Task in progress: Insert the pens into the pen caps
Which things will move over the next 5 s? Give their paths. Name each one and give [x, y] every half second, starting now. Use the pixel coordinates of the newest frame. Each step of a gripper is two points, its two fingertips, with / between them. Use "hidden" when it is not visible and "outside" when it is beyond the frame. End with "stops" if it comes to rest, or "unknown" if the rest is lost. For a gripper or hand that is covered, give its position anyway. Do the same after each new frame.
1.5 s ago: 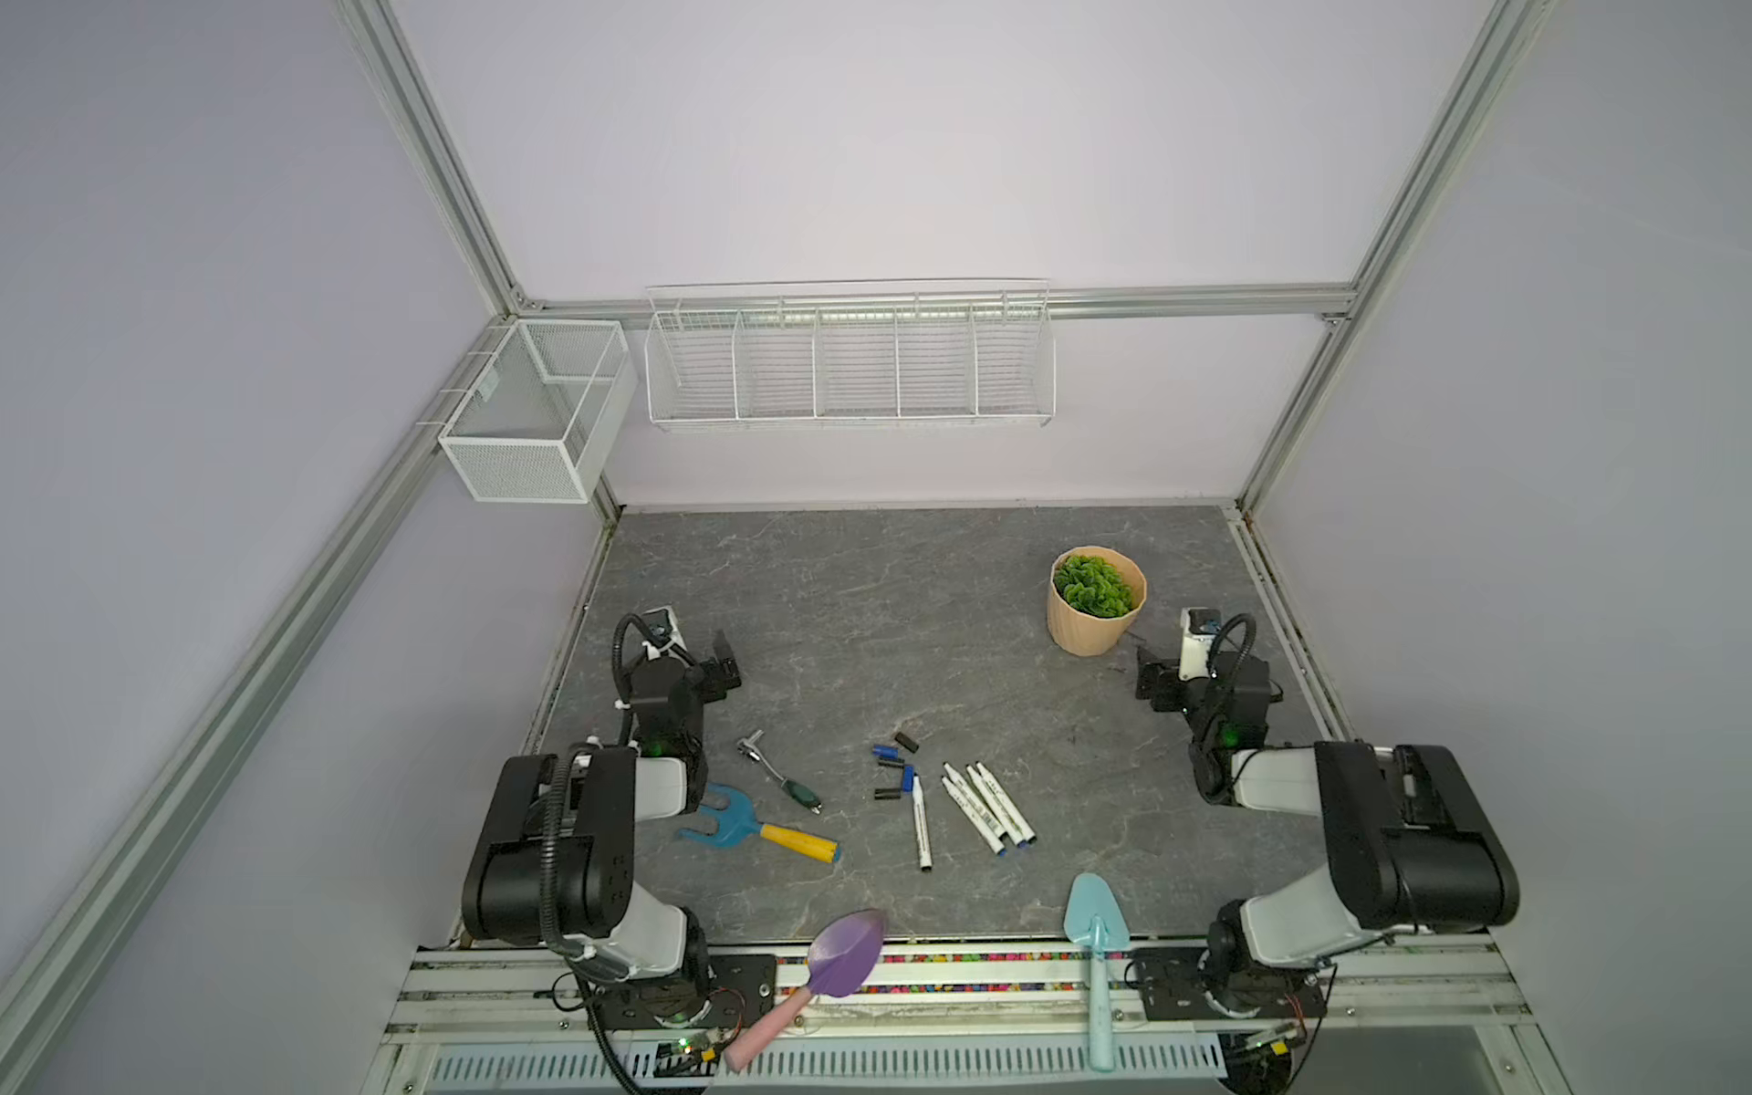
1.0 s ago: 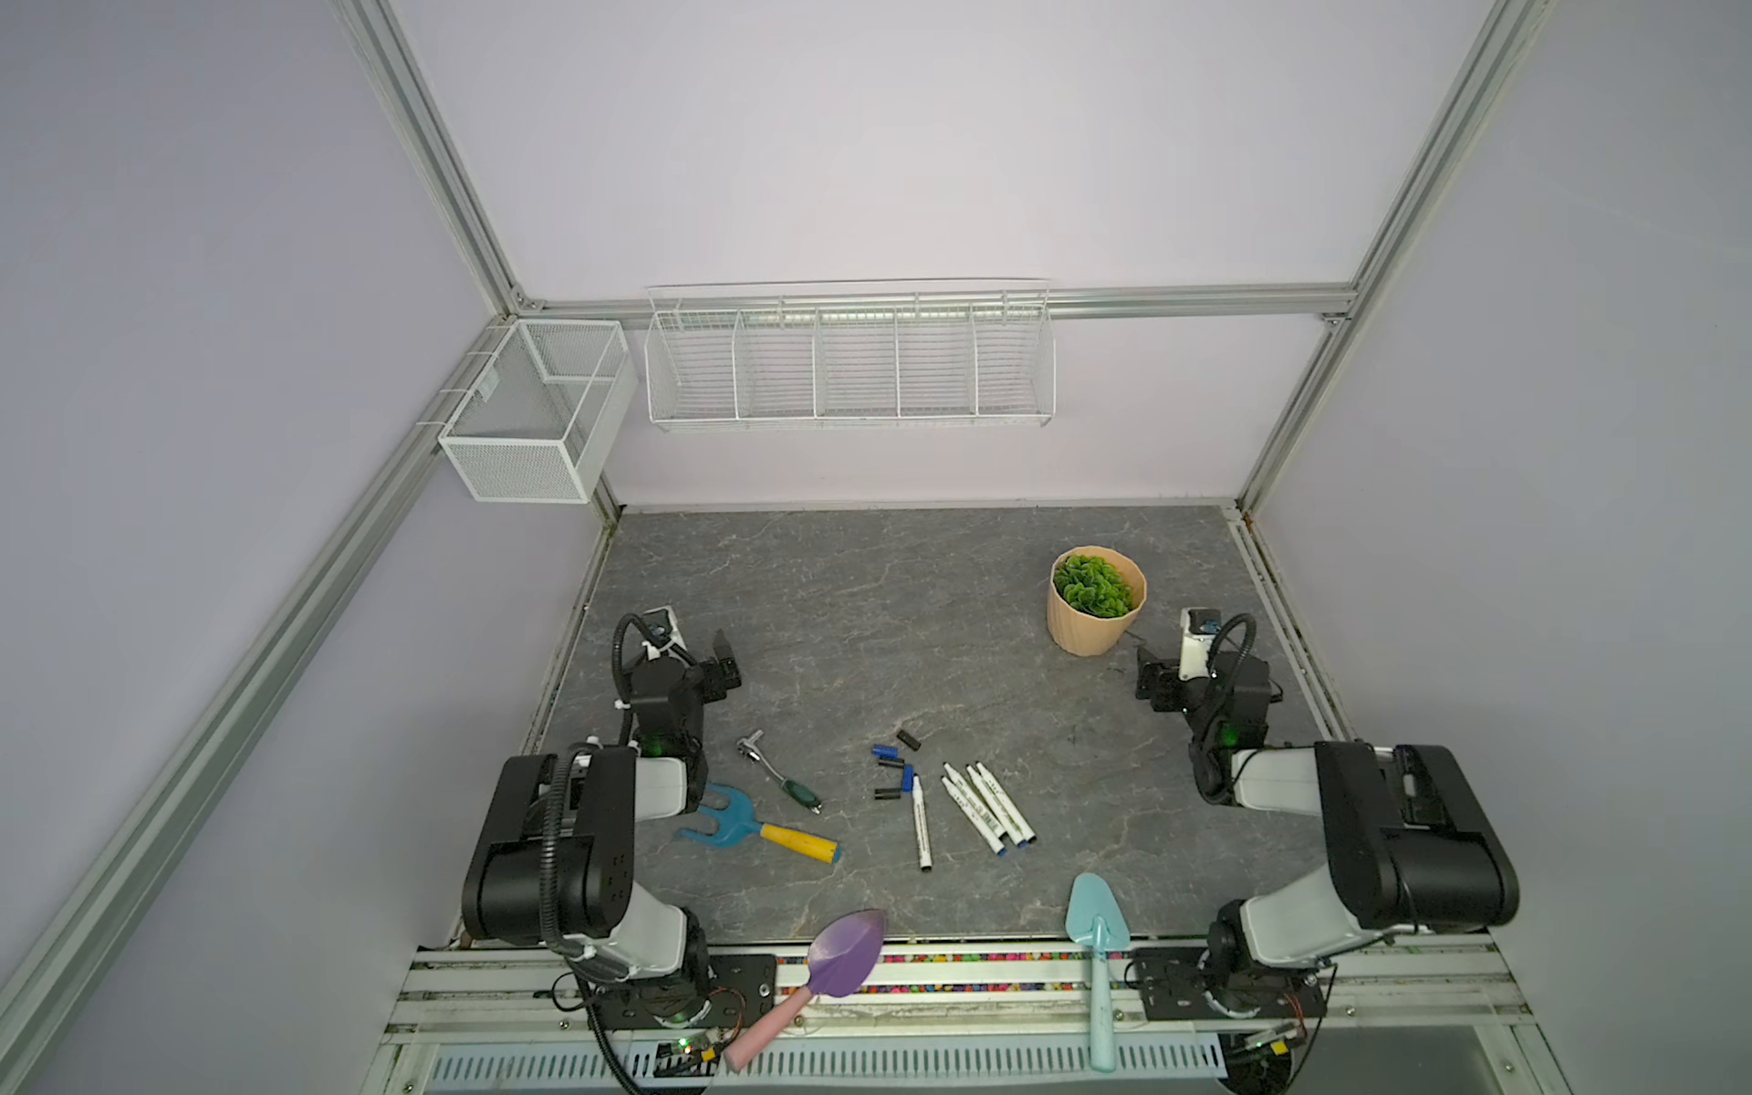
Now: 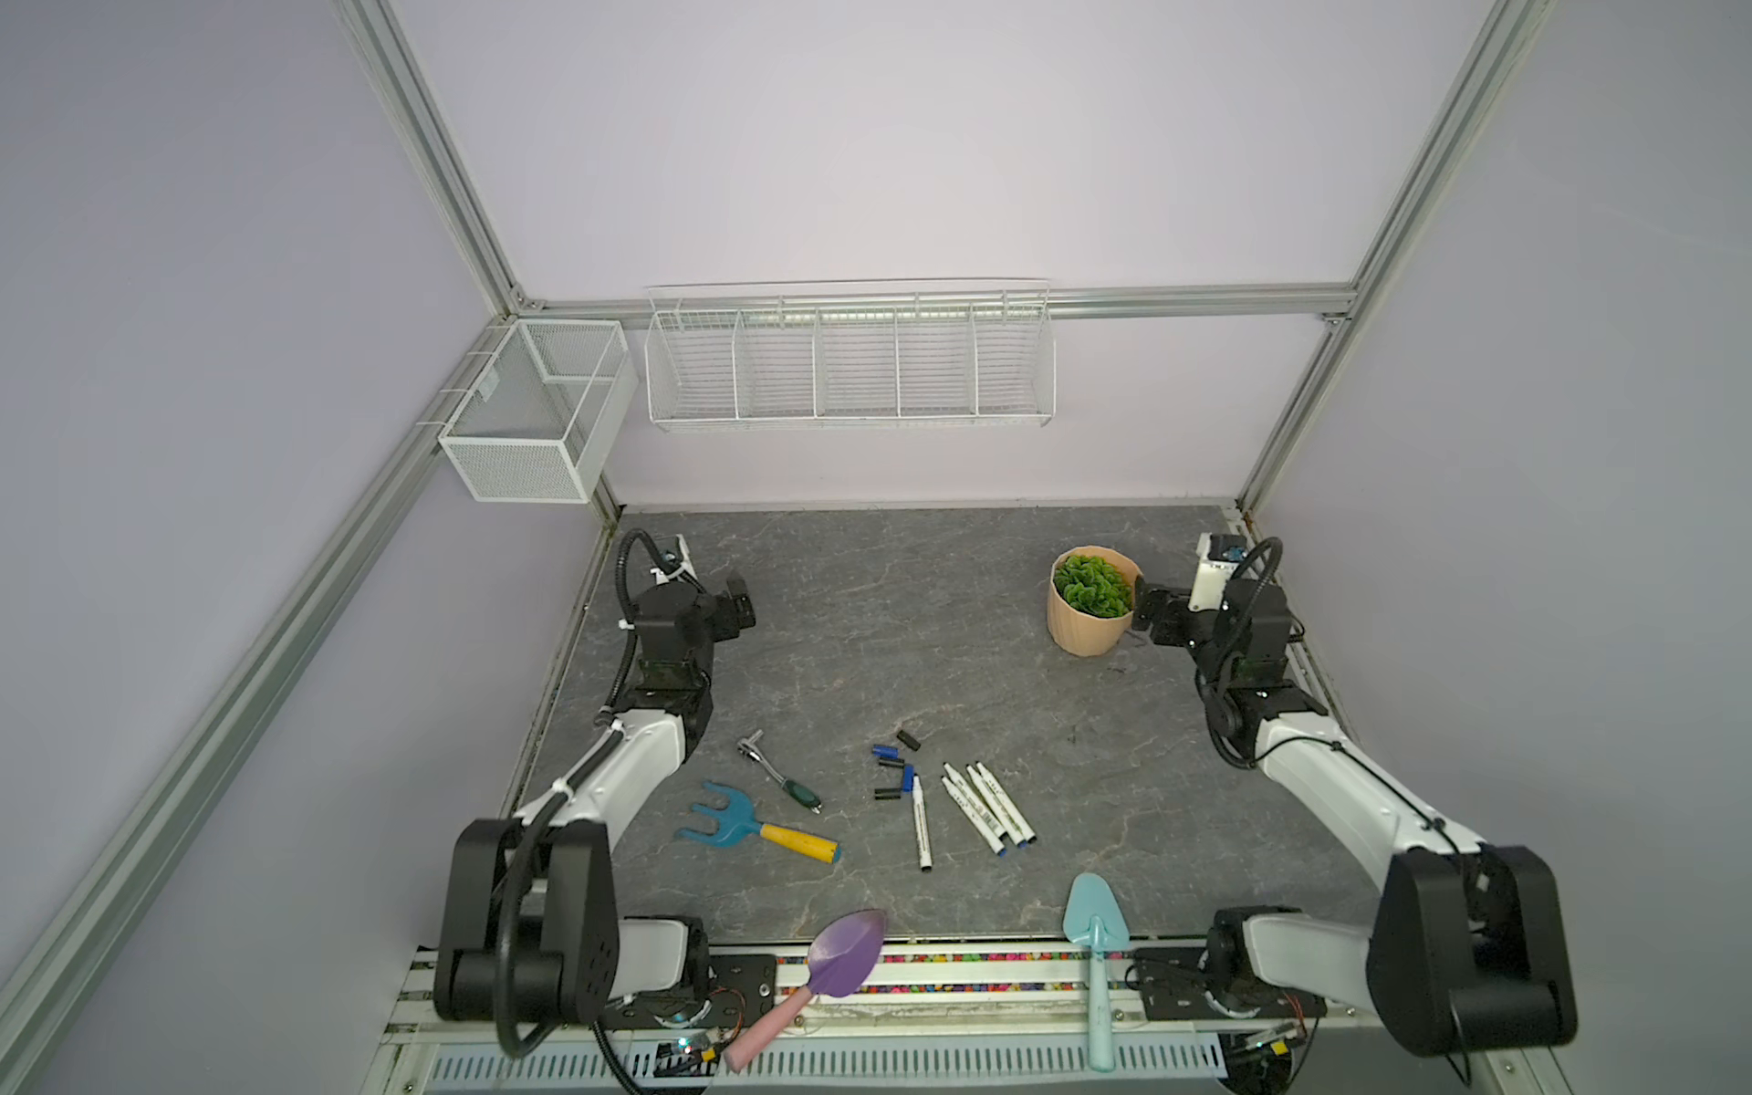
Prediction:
white marker pen: [920, 824] [920, 824] [920, 824] [920, 824] [922, 826] [927, 805] [904, 694] [902, 665] [905, 665] [902, 662] [911, 647]
left gripper: [739, 578]/[701, 583] [810, 669]/[773, 670] [880, 759]/[845, 757] [935, 832]/[905, 826] [931, 830]/[915, 824] [933, 810]/[919, 804] [912, 700]/[898, 696] [910, 673]/[896, 670] [914, 673]/[900, 668] [915, 670]/[898, 667] [932, 669]/[912, 660]
right gripper: [1139, 583]/[1174, 580] [1136, 600]/[1170, 595] [1133, 616]/[1167, 610] [1133, 630]/[1165, 621] [1142, 630]/[1175, 621] [1131, 627]/[1164, 619] [1003, 627]/[1040, 606] [902, 649]/[927, 626] [886, 638]/[900, 625] [883, 638]/[900, 625] [894, 626]/[908, 615]

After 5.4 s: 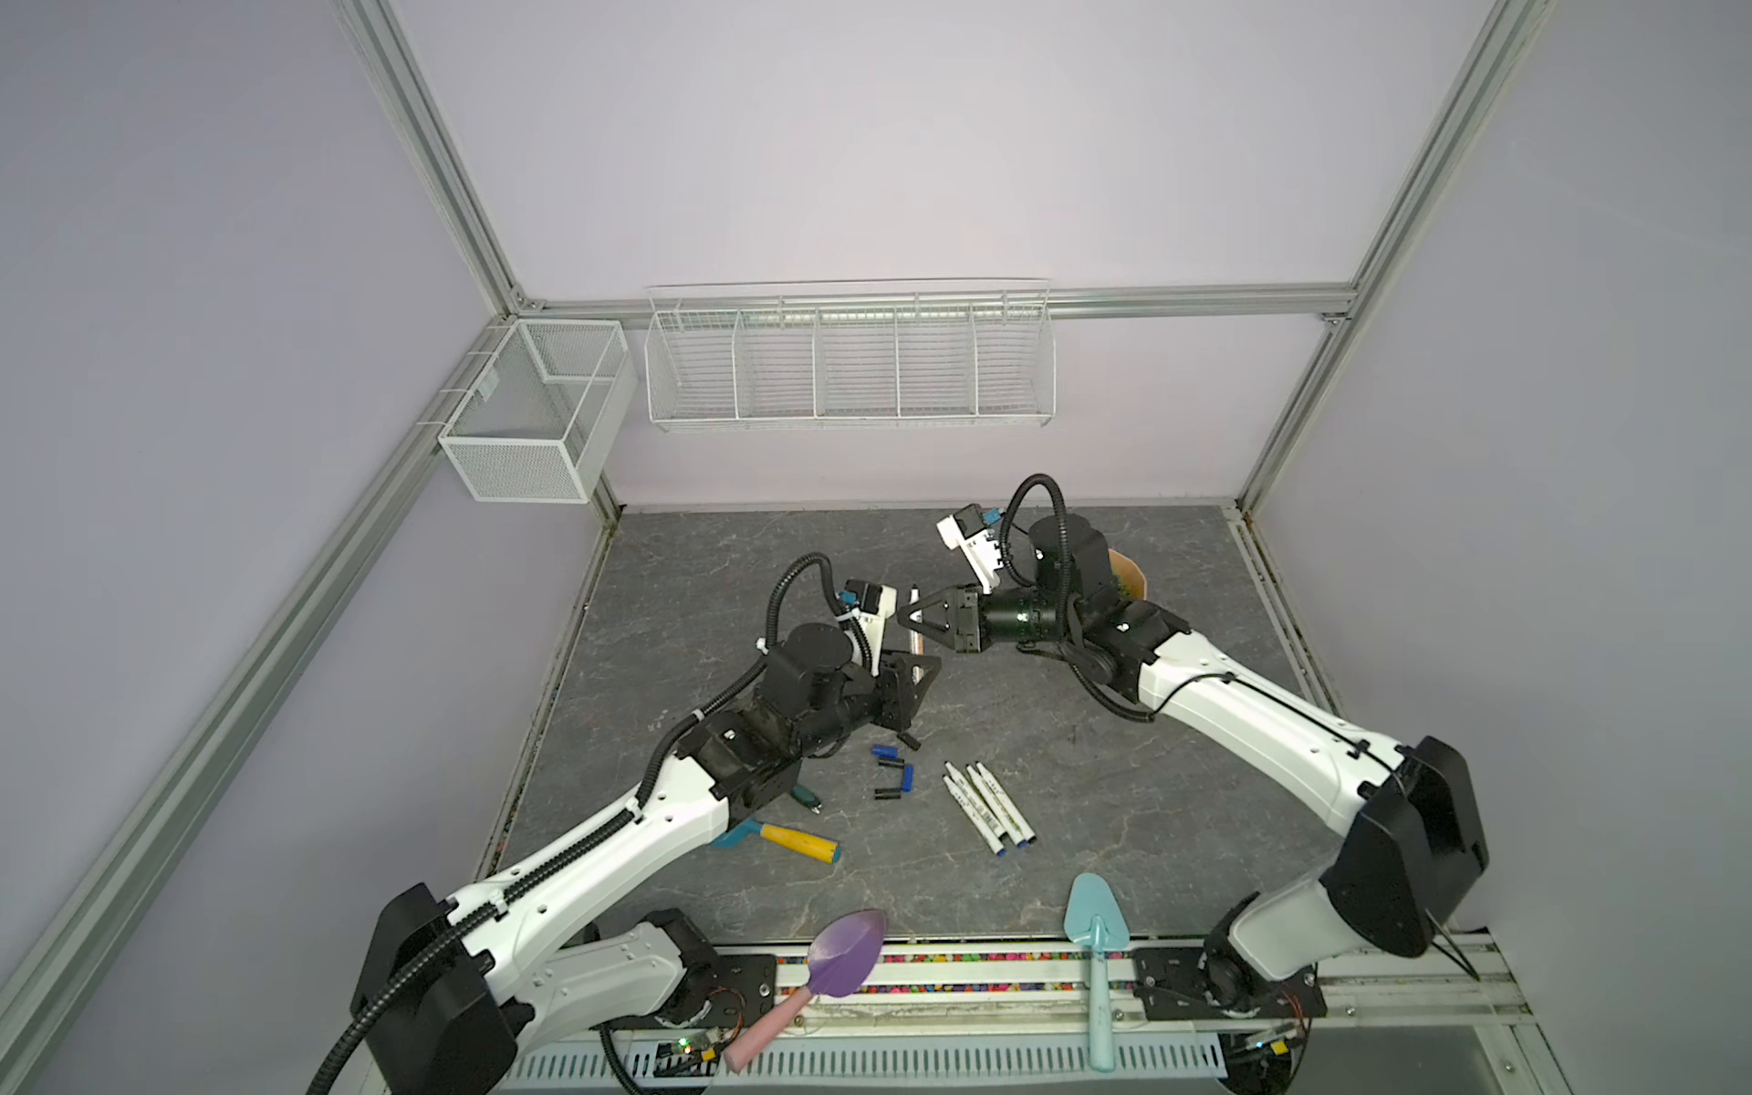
white marker pen: [914, 638] [881, 646] [830, 655] [792, 661] stops
left gripper: [939, 662]/[917, 654] [901, 661]/[882, 656] [847, 663]/[831, 662] [810, 670]/[793, 670] stops
right gripper: [898, 619]/[912, 608] [906, 630]/[920, 619] [913, 676]/[927, 664] [909, 737]/[920, 724] [908, 746]/[916, 734] [907, 736]/[916, 726] [903, 721]/[913, 712] [904, 716]/[915, 708] [926, 734]/[937, 726] [952, 731]/[963, 723] [949, 726]/[960, 718]

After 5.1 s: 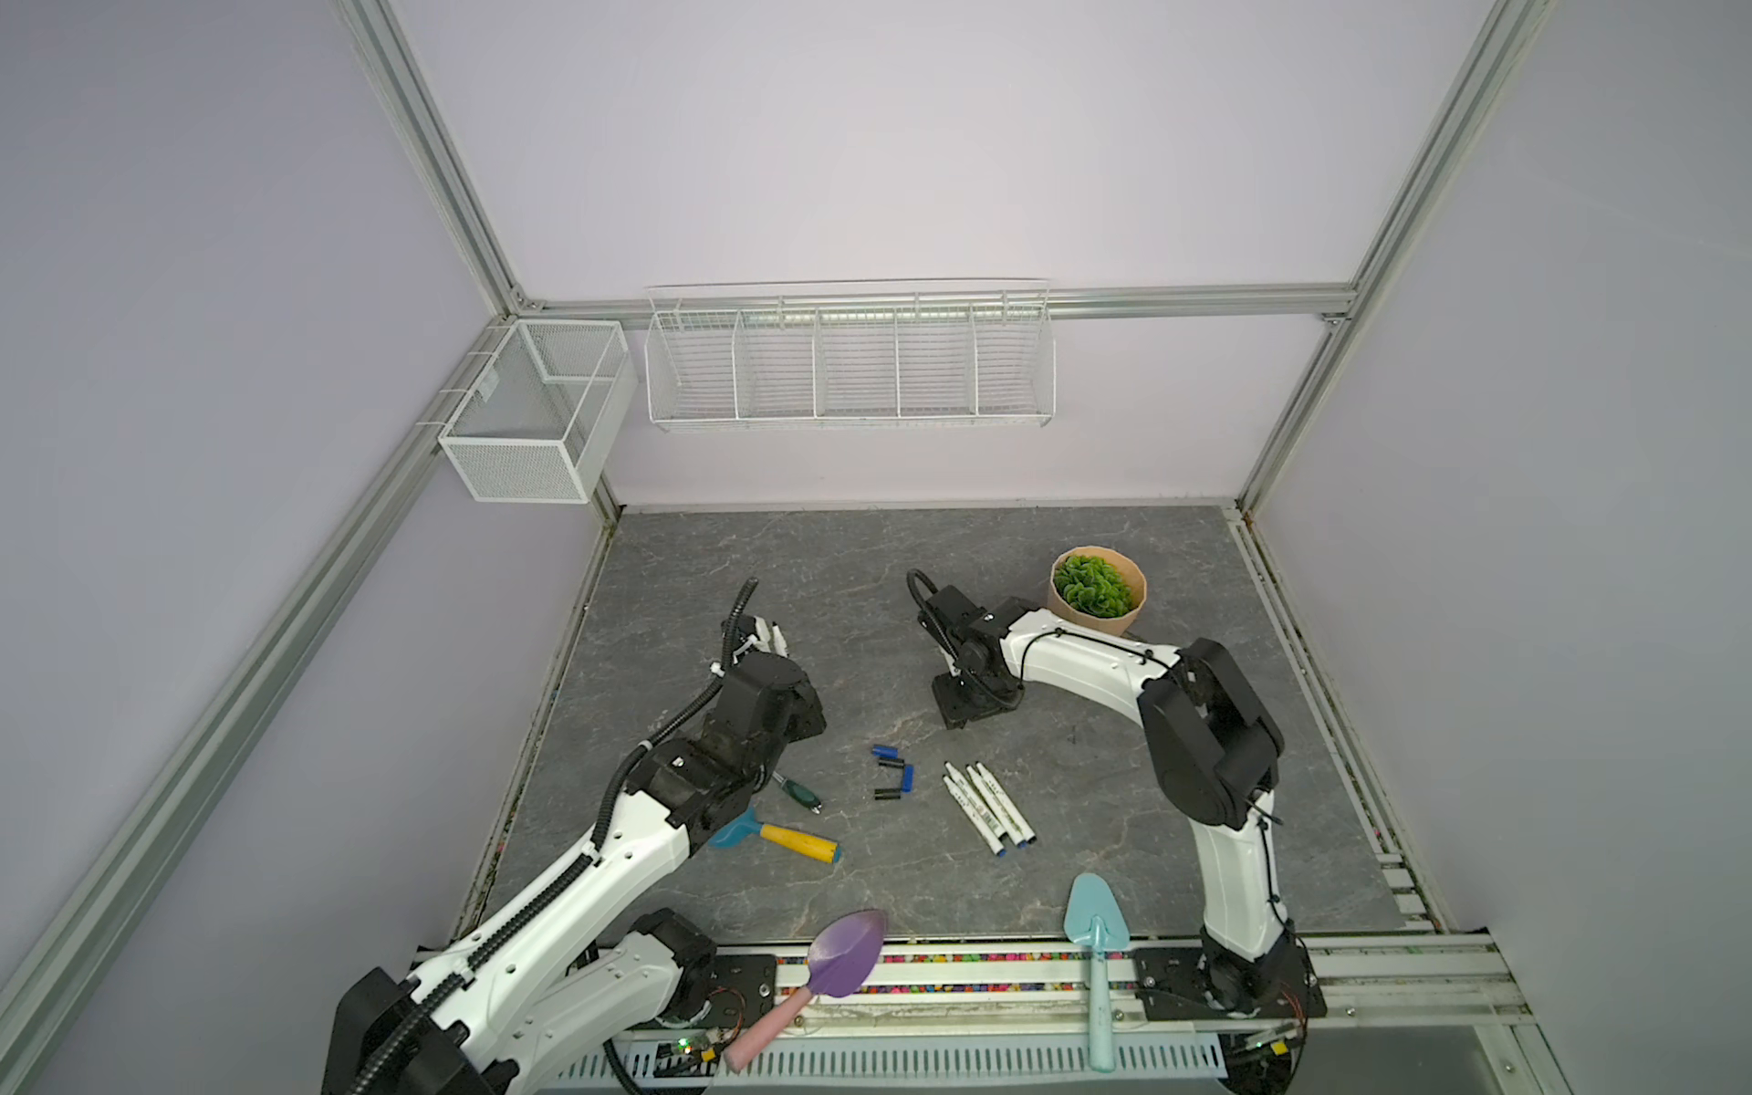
white marker pen: [788, 668] [791, 668] [821, 673] [869, 671] [885, 669] [887, 670] [891, 668] [899, 653] [913, 635] stops
black pen cap: hidden hidden hidden [928, 572] [904, 588] [893, 596] [895, 595] [901, 584] [914, 572] [922, 579] [930, 583]
left gripper: [805, 679]/[788, 679] [807, 679]/[791, 679] [837, 682]/[820, 680] [883, 684]/[867, 677] [901, 682]/[885, 674] [903, 684]/[887, 675] [907, 681]/[891, 673] [915, 665]/[899, 657] [930, 648]/[913, 641] stops
right gripper: [947, 725]/[958, 717] [963, 725]/[974, 717] [953, 692]/[964, 684] [929, 602]/[940, 591] [898, 594]/[909, 583] [888, 602]/[899, 591] [890, 600]/[901, 589] [895, 589]/[906, 579] [909, 577]/[920, 566] [916, 584]/[927, 573] [924, 588]/[935, 577]

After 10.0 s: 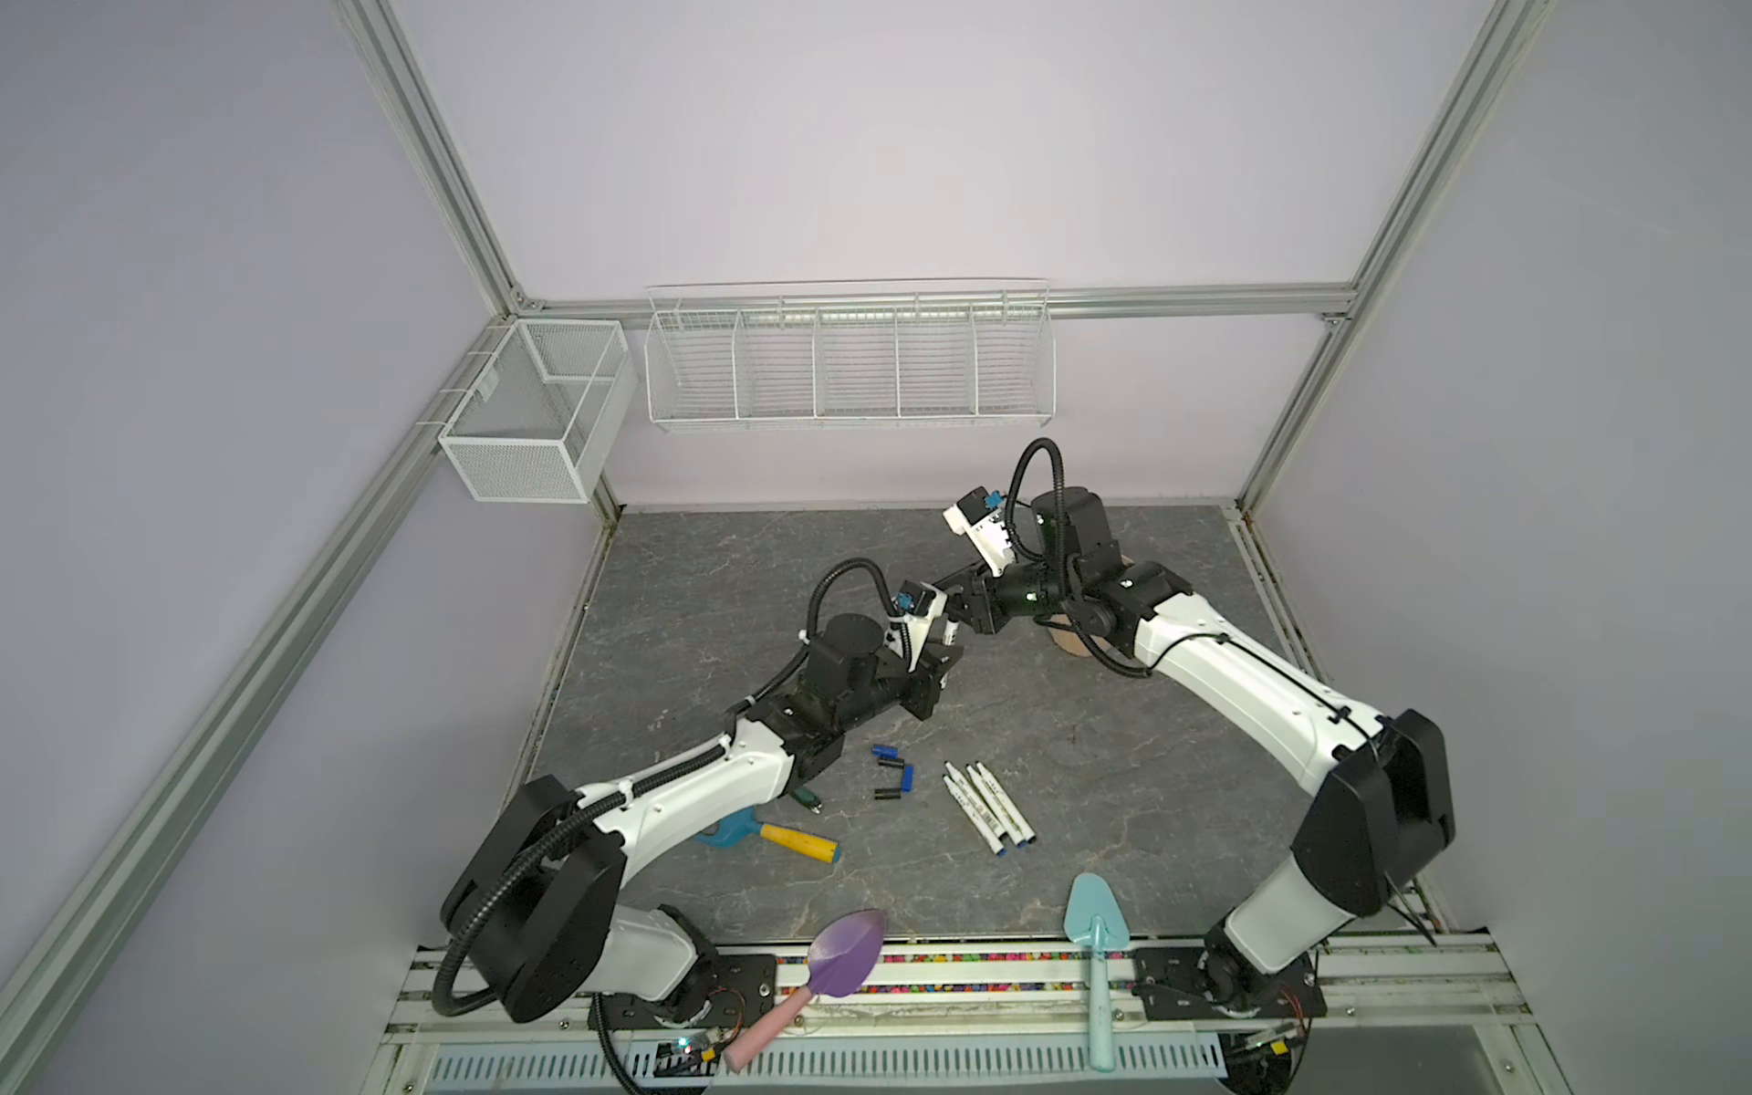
white marker pen: [942, 652] [947, 632] [947, 643] [958, 635] [970, 618] [994, 609] [997, 633] [1006, 650] [1021, 659] [1017, 665] [1000, 655]
black pen cap: [958, 605] [961, 589] [964, 602] [972, 591] [968, 573] [985, 567] hidden hidden [1032, 624] [1022, 626] [995, 621]
left gripper: [961, 654]/[945, 646] [966, 635]/[950, 627] [964, 652]/[947, 641] [975, 634]/[958, 626] [981, 619]/[964, 612] [1002, 604]/[986, 601] [1007, 630]/[991, 627] [1017, 645]/[1000, 643] [1030, 650]/[1014, 647] [1028, 657]/[1009, 651] [1010, 653]/[987, 649]
right gripper: [928, 589]/[942, 578] [942, 572]/[955, 564] [945, 591]/[958, 580] [951, 589]/[965, 576] [971, 596]/[989, 577] [1035, 592]/[1057, 576] [1040, 602]/[1064, 586] [1045, 610]/[1070, 593] [1050, 614]/[1074, 596] stops

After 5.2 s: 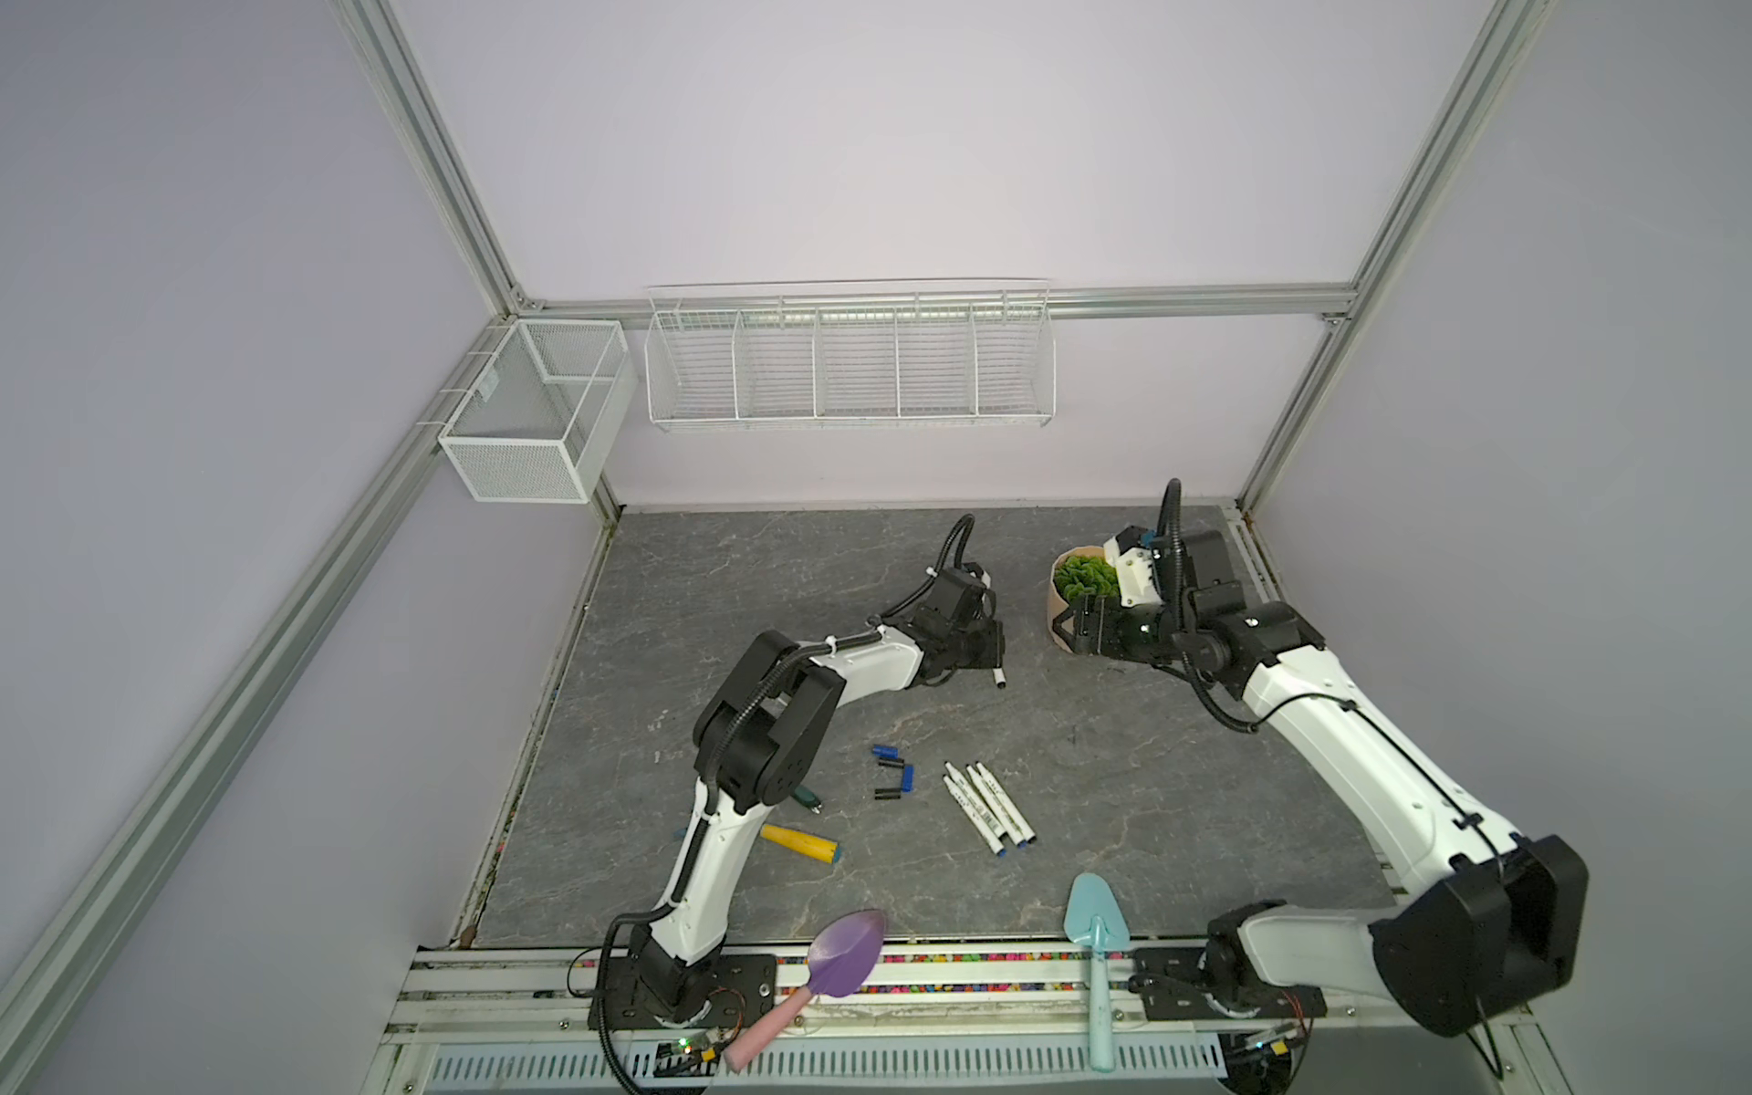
white marker pen: [1002, 802] [1004, 800] [1006, 798] [1005, 755] [1000, 650] [980, 634] [971, 632] [909, 632] [768, 631] [758, 641] [756, 641]
left gripper: [1005, 652]/[980, 649] [968, 650]/[942, 647] [931, 649]/[904, 645] [923, 652]/[893, 644] [957, 658]/[922, 646] [990, 660]/[959, 637] [987, 643]/[968, 633] [924, 640]/[908, 639] [789, 638]/[775, 644] [775, 643]/[761, 649] [772, 643]/[758, 649]
right gripper: [1051, 624]/[1076, 602] [1030, 686]/[1051, 671] [1009, 748]/[1025, 739] [995, 744]/[1009, 738] [992, 640]/[1005, 632] [973, 619]/[987, 610] [969, 624]/[984, 610] [940, 663]/[968, 646] [893, 793]/[909, 770] stops

